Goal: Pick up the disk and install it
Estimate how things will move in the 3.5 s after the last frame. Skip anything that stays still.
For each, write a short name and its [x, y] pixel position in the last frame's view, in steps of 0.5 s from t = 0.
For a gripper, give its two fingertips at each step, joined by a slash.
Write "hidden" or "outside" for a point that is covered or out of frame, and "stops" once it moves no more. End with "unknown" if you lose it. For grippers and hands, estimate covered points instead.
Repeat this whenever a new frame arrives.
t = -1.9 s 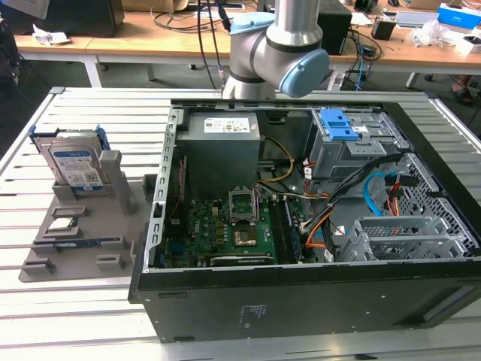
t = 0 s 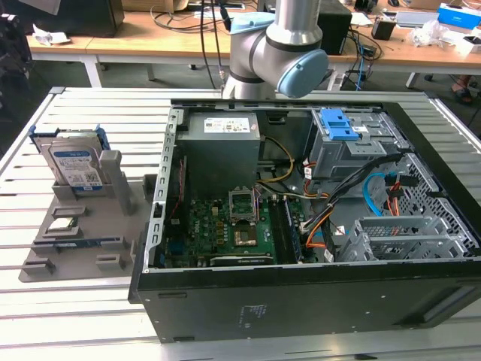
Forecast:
black robot gripper: outside outside outside [8, 114]/[36, 92] [11, 117]/[38, 95] [17, 124]/[42, 102] [23, 131]/[45, 108] [29, 137]/[49, 114]

